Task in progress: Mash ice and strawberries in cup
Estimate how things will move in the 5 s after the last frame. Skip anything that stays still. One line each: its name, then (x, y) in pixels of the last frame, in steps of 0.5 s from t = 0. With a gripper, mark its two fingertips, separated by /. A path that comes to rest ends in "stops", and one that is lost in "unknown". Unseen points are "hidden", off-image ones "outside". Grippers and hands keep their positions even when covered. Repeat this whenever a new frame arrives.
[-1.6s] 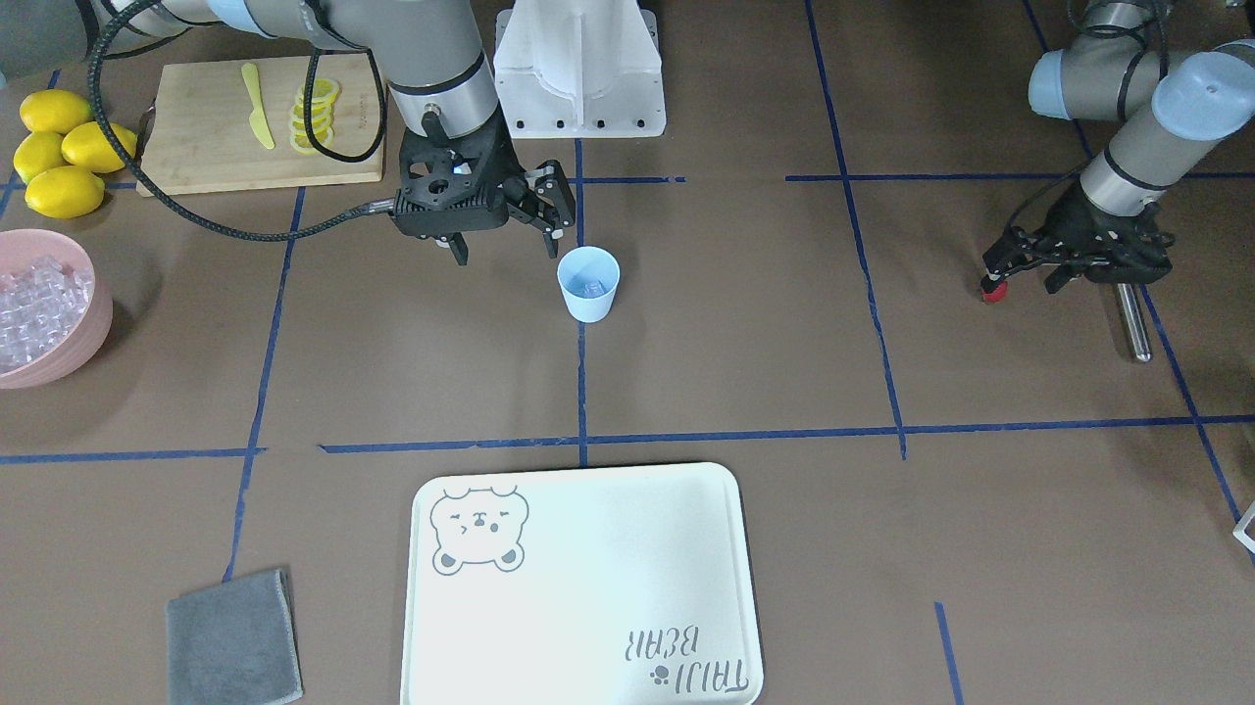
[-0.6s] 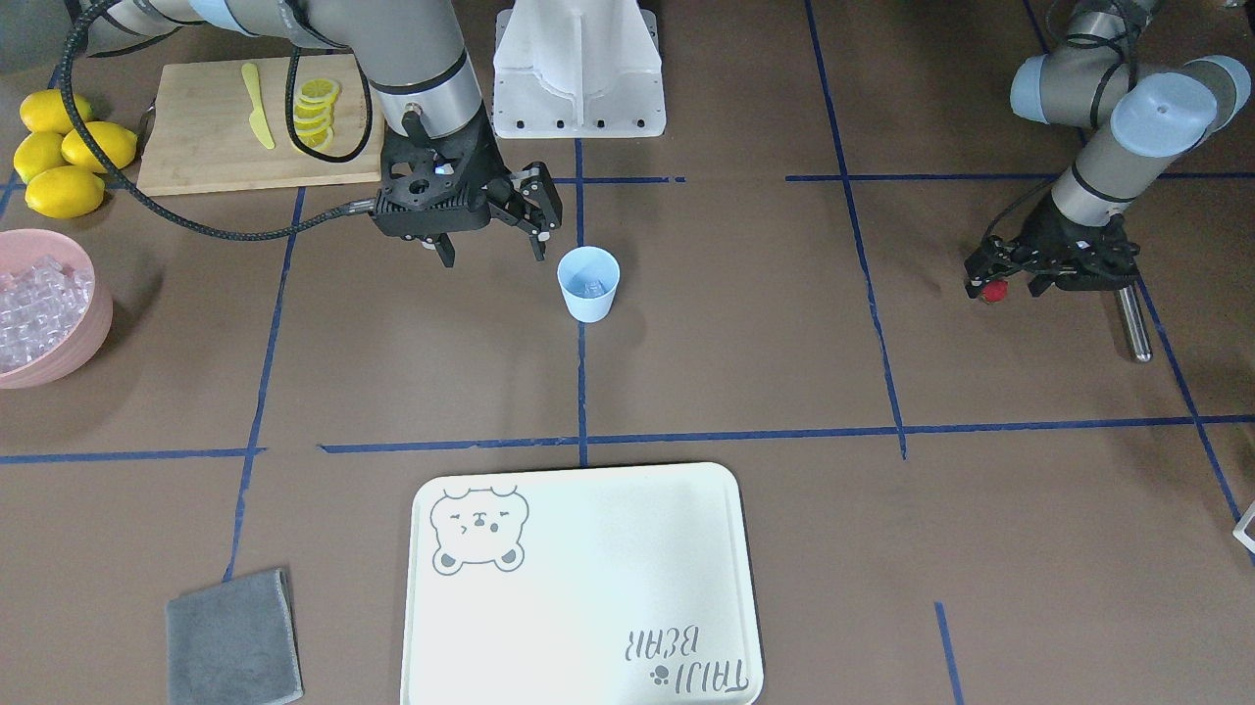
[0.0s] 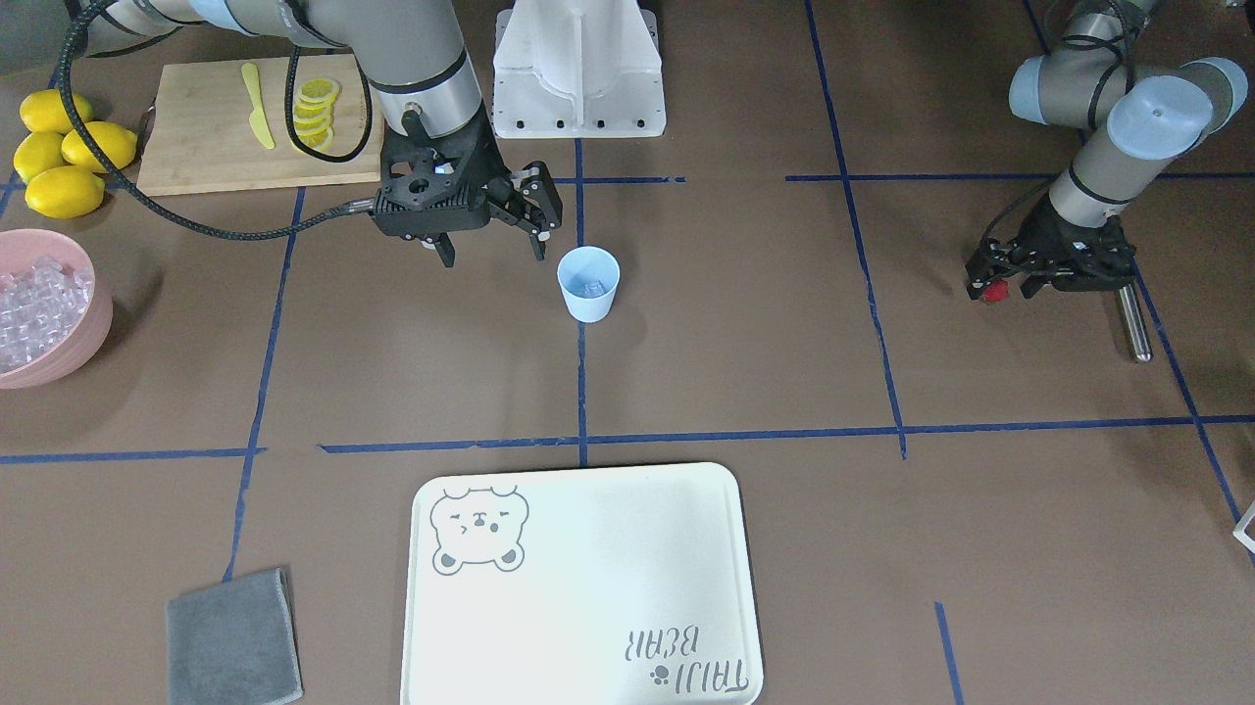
red strawberry: (994, 290) (973, 271) (953, 251) (909, 233) (747, 219) (610, 214) (586, 247) (586, 259) (585, 271) (584, 283) (585, 285)
robot's left gripper: (1025, 295)/(971, 296) (1005, 298)/(983, 299) (992, 279)/(971, 279) (918, 239)/(895, 240) (728, 191)/(703, 194) (617, 223)/(592, 226) (599, 252)/(575, 256) (602, 260)/(578, 264) (602, 265)/(577, 268) (623, 259)/(556, 269) (649, 263)/(579, 270)
robot's right gripper: (540, 254)/(457, 261) (539, 254)/(457, 261) (479, 244)/(393, 254) (264, 272)/(167, 286) (4, 293)/outside outside outside outside outside outside outside

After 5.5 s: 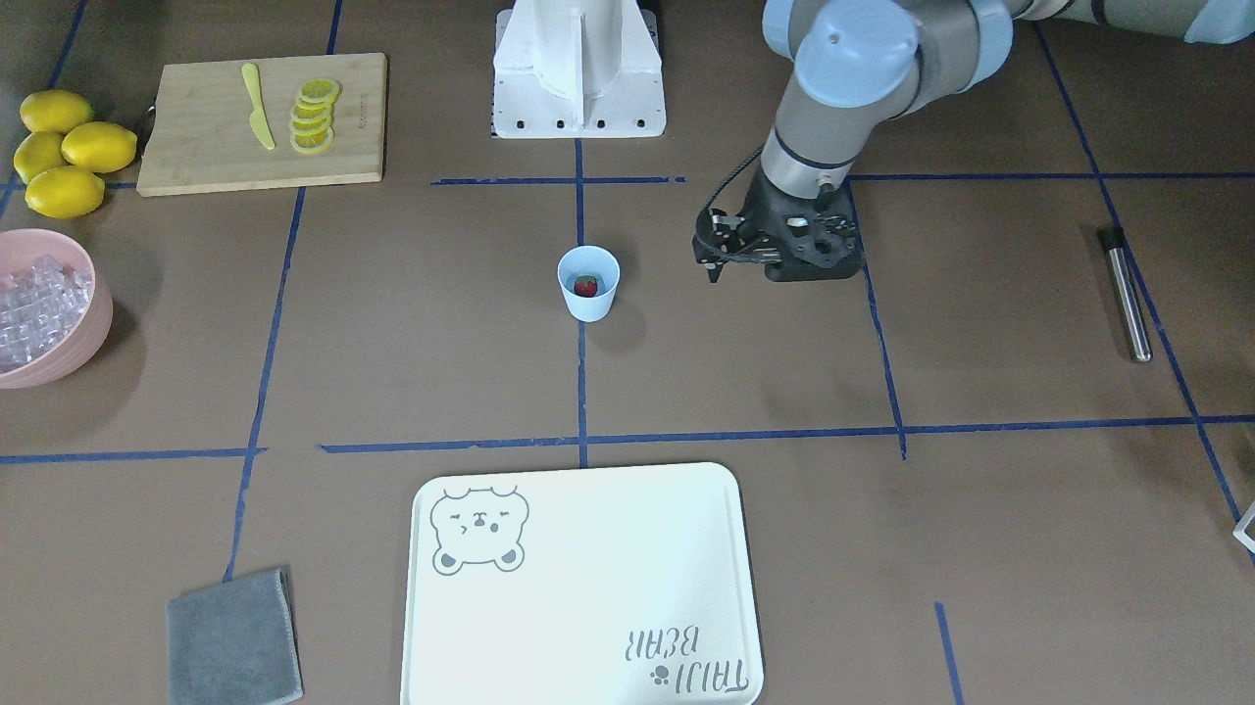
robot's left gripper: (783, 274)/(711, 278) (982, 263)/(906, 264) (1138, 242)/(1061, 239) (1174, 248)/(1106, 244) (1182, 293)/(1119, 289) (1180, 328)/(1120, 326) (1180, 334)/(1119, 331) (1172, 332)/(1112, 329) (1170, 332)/(1111, 328) (1157, 336)/(1119, 333) (1156, 336)/(1119, 334)

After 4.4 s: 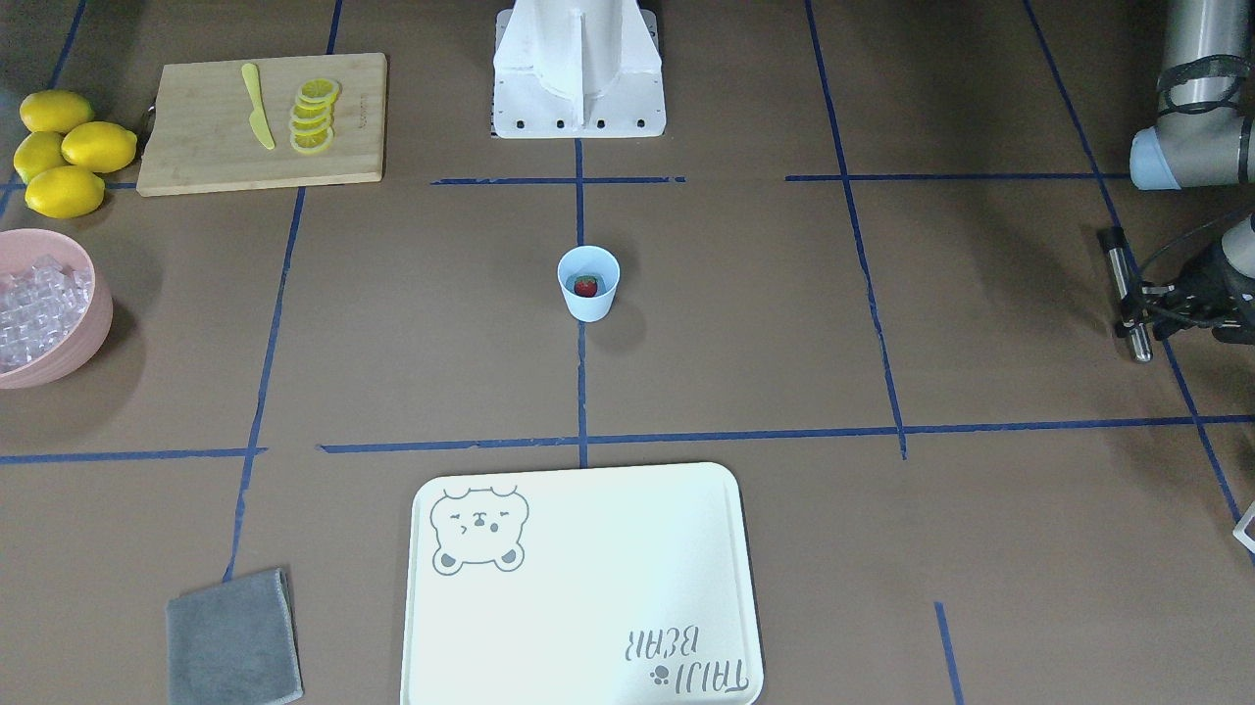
steel muddler with black tip: (1126, 294) (1126, 294) (1127, 294) (1126, 295) (1128, 288) (1133, 276) (1003, 252) (862, 224) (743, 187) (668, 197) (625, 212)
robot's left gripper: (1159, 336)/(1118, 332) (1156, 336)/(1119, 333) (1154, 337)/(1121, 334) (1144, 339)/(1125, 337) (1169, 337)/(1146, 332) (1172, 320)/(1143, 311) (1064, 275)/(1033, 264) (894, 234)/(866, 219) (766, 186)/(739, 170) (695, 197)/(669, 186) (613, 191)/(587, 178)

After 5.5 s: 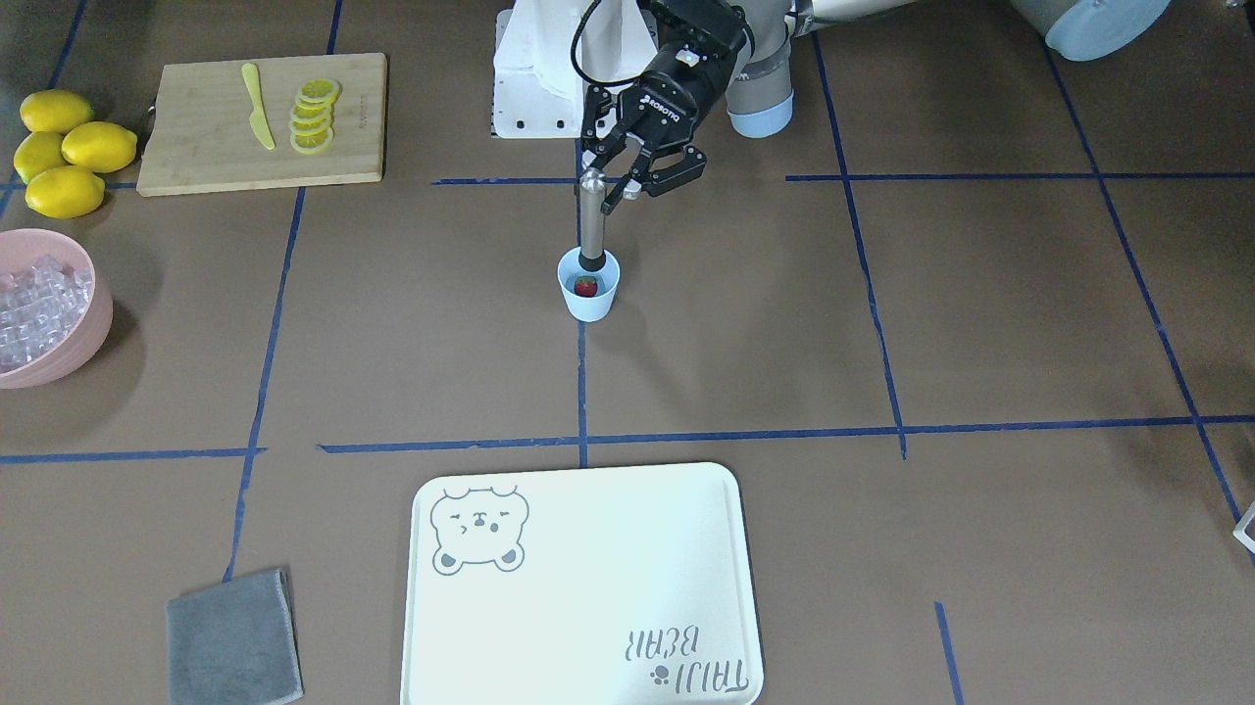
steel muddler with black tip: (592, 223) (590, 232) (588, 241) (587, 250) (586, 253) (592, 252) (598, 245) (599, 234) (627, 226) (655, 218) (722, 227)
robot's left gripper: (599, 212)/(576, 196) (605, 235)/(583, 220) (597, 239)/(575, 224) (595, 242)/(574, 227) (593, 243)/(572, 228) (597, 249)/(576, 234) (598, 253)/(577, 239) (589, 229)/(568, 213) (581, 176)/(558, 157) (600, 165)/(574, 143) (743, 277)/(716, 254)

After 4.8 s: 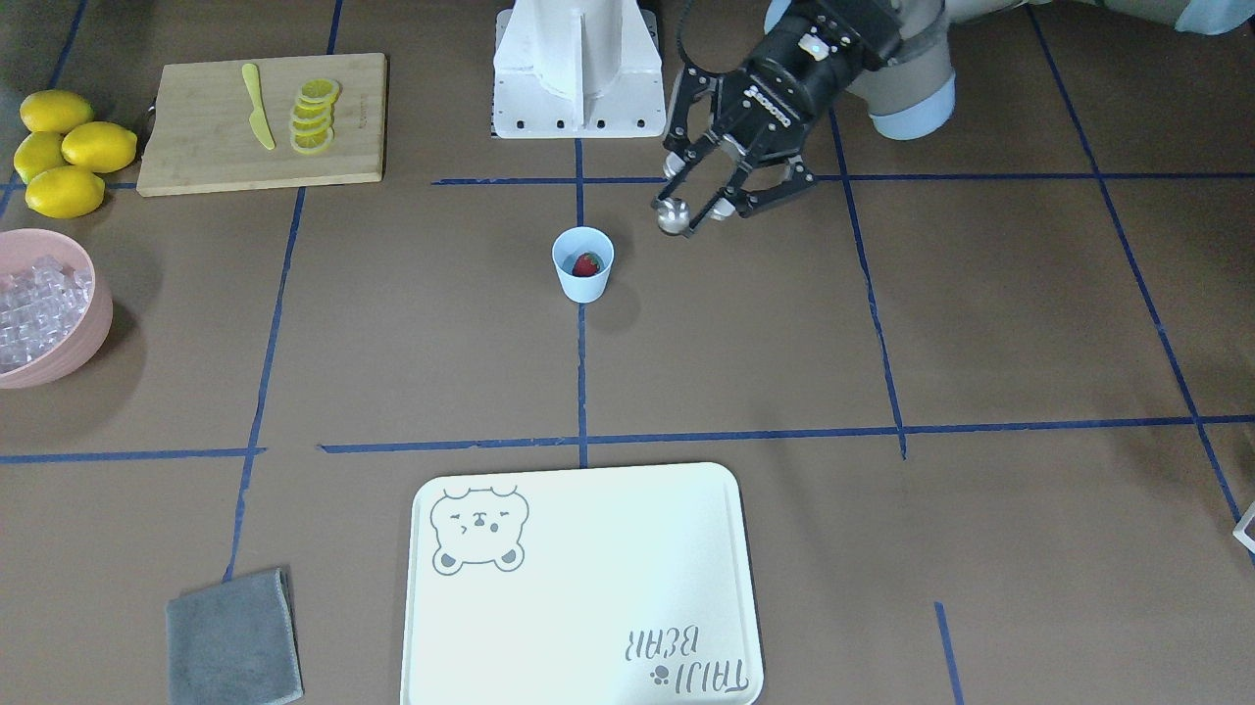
steel muddler with black tip: (673, 213) (812, 252) (950, 290) (1040, 274) (1092, 284) (1131, 296) (1140, 297) (1142, 299) (1118, 307) stops
robot's left gripper: (684, 236)/(657, 213) (840, 330)/(813, 313) (985, 347)/(964, 342) (1073, 329)/(1055, 331) (1126, 336)/(1106, 338) (1157, 347)/(1135, 348) (1170, 346)/(1148, 347) (1169, 345)/(1147, 346) (1162, 342)/(1128, 344) (1179, 336)/(1109, 339) (1178, 320)/(1106, 318)

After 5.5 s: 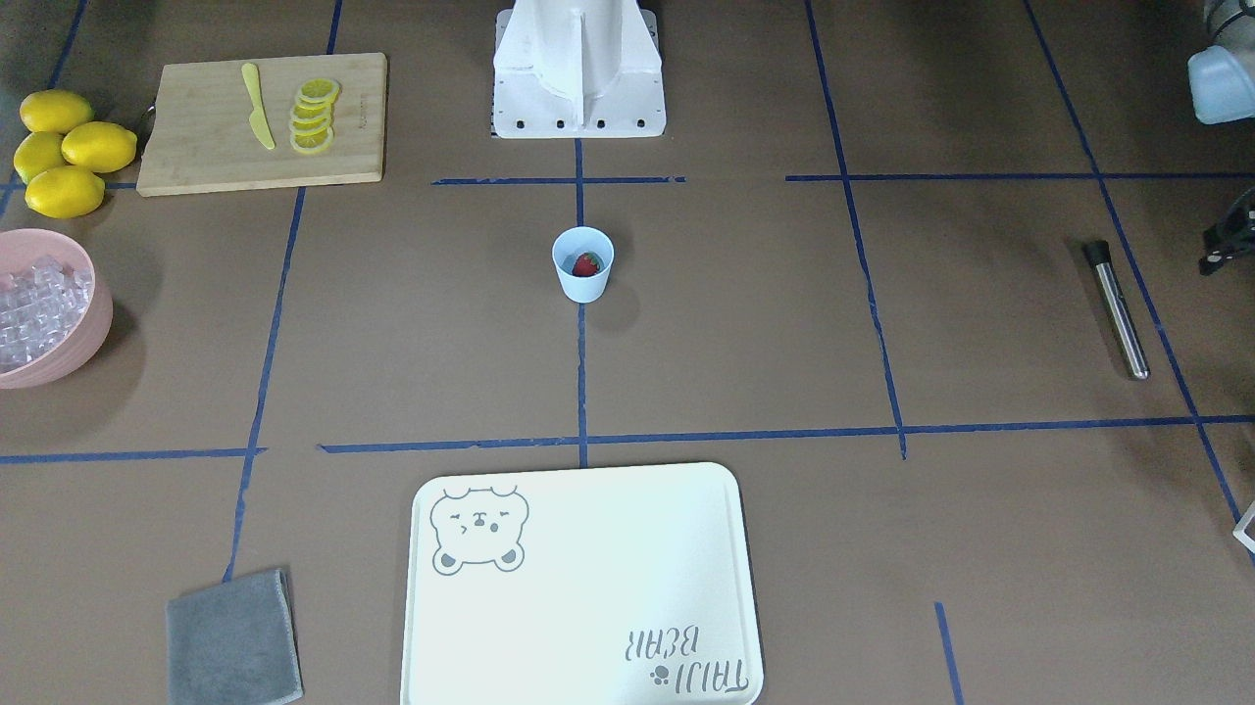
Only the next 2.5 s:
robot's left gripper: outside/(1207, 270) outside outside outside stops

